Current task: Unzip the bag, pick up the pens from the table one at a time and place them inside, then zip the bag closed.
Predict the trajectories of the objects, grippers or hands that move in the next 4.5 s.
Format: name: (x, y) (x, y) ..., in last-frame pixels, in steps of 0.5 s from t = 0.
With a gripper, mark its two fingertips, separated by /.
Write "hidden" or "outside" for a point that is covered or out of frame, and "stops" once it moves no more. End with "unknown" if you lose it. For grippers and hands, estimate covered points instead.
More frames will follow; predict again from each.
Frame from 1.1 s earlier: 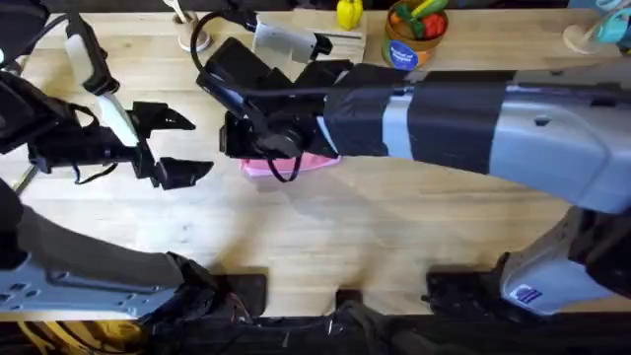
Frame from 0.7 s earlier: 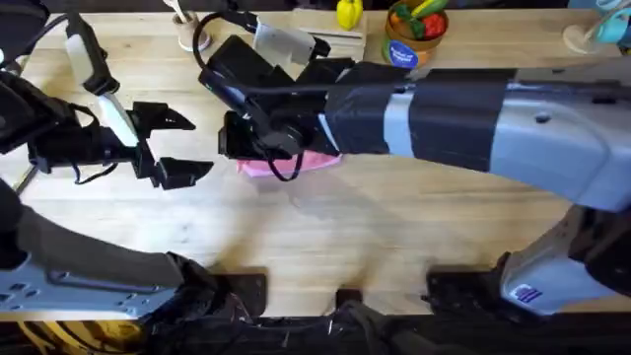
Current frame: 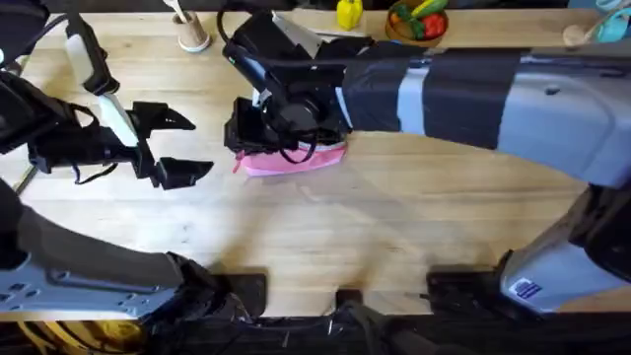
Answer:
pink zippered pouch: (293, 151) (293, 139) (294, 139) (295, 139) (296, 134) (298, 129) (298, 131) stops
robot's left gripper: (195, 126)/(213, 158) (215, 113)/(231, 148) (256, 101)/(264, 143) (261, 121)/(261, 122) (261, 123)/(261, 123) (262, 122)/(263, 123) (265, 123)/(265, 123) (260, 124)/(260, 124) (256, 105)/(265, 144) (217, 74)/(231, 120)
robot's right gripper: (240, 146)/(240, 146) (241, 112)/(241, 112) (245, 113)/(245, 113) (248, 111)/(248, 111) (308, 104)/(308, 104) (355, 98)/(356, 98) (358, 105)/(358, 106) (375, 59)/(423, 69) (386, 20)/(440, 24) (416, 26)/(477, 17)

